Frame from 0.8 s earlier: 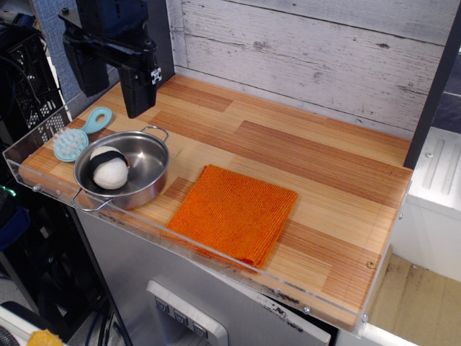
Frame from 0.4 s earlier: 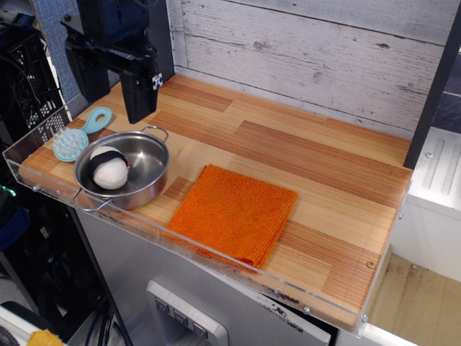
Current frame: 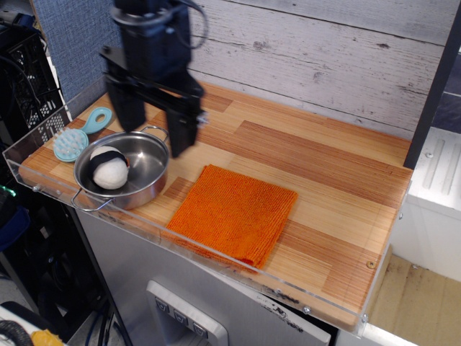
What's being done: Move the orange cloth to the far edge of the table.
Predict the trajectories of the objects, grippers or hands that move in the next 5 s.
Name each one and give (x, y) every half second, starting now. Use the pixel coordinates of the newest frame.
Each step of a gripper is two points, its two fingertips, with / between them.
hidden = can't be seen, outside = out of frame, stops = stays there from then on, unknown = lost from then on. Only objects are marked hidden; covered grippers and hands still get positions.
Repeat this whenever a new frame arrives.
orange cloth: (232, 214) (232, 214) (232, 214) (234, 208) (237, 202) (243, 189) (263, 161) (276, 147) (284, 137) (288, 134) (289, 136)
black robot gripper: (132, 128)/(181, 154) (161, 162)/(210, 188) (188, 192)/(234, 219) (195, 194)/(239, 220) (203, 195)/(243, 220) (214, 188)/(252, 213) (235, 161)/(272, 183) (249, 148)/(285, 168) (258, 138)/(293, 157) (261, 134)/(296, 154) (255, 106)/(294, 123)

